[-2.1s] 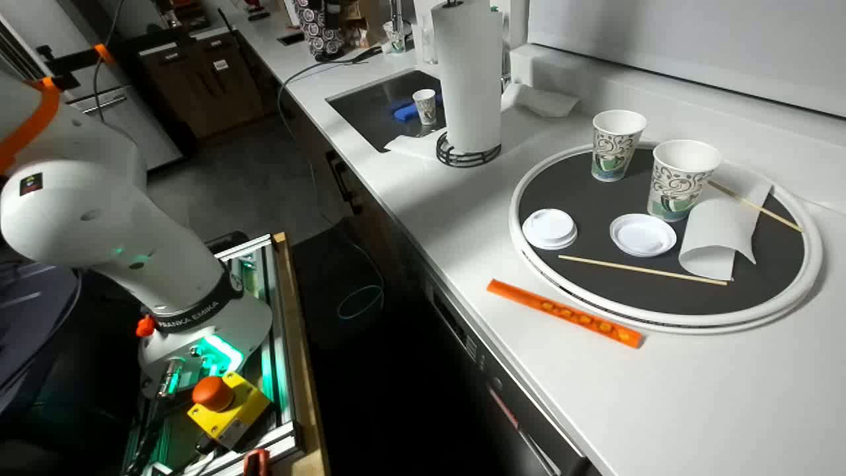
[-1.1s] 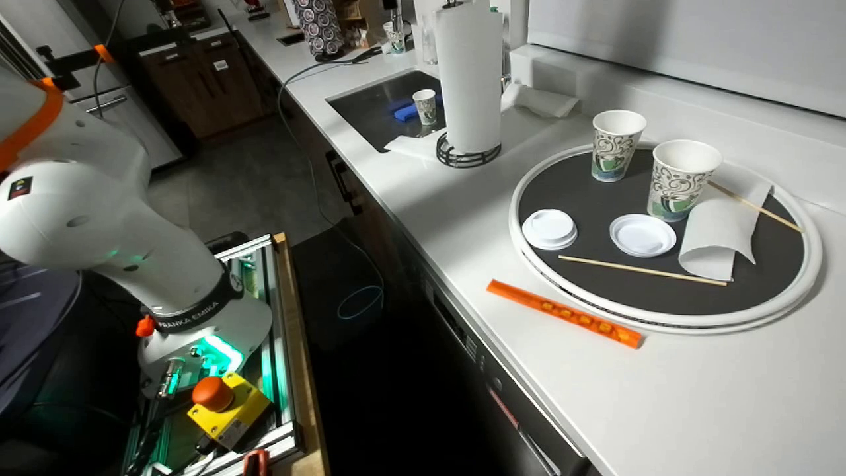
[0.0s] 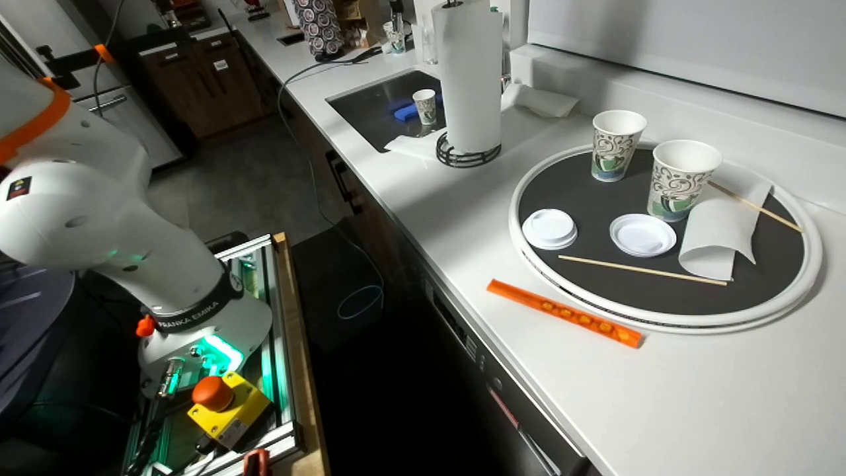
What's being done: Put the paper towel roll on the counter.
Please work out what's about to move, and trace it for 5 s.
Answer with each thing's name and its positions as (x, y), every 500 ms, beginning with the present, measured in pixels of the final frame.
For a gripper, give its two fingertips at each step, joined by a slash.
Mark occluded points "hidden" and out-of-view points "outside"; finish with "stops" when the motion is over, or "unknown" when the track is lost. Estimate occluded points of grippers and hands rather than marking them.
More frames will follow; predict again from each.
white paper towel roll: (469, 79) (469, 79) (469, 79) (469, 79) (469, 79) (471, 78) (471, 67) (471, 52) (471, 44) hidden hidden
gripper: (401, 11)/outside (398, 23)/outside (406, 33)/(434, 2) (417, 29)/outside (426, 32)/(449, 5) (439, 29)/(450, 16) (442, 21)/(447, 14) (439, 3)/outside outside outside outside

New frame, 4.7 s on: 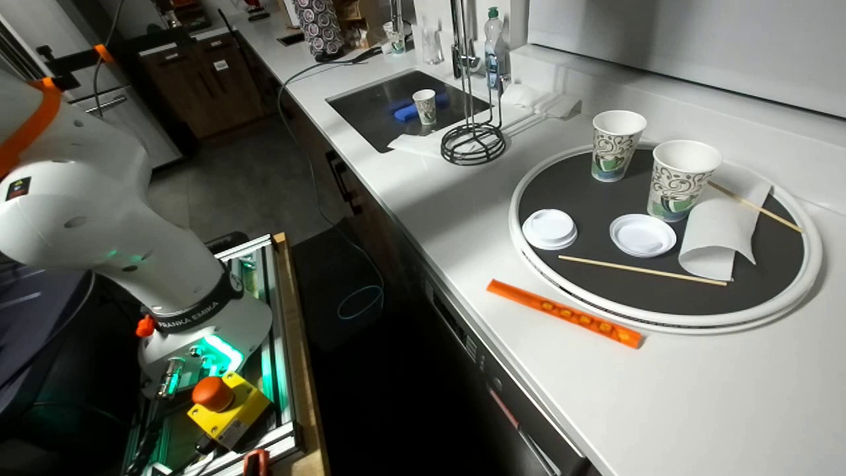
white paper towel roll: hidden hidden (465, 38) (443, 102) (432, 130) (429, 131) (420, 136) (412, 140) (434, 137) (447, 135) (450, 134)
gripper: outside outside outside (405, 40)/(414, 34) (396, 86)/(405, 83) (390, 92)/(407, 88) (383, 103)/(391, 101) (367, 81)/(375, 79) (393, 85)/(401, 83) (407, 87)/(414, 85) (395, 83)/(426, 74)

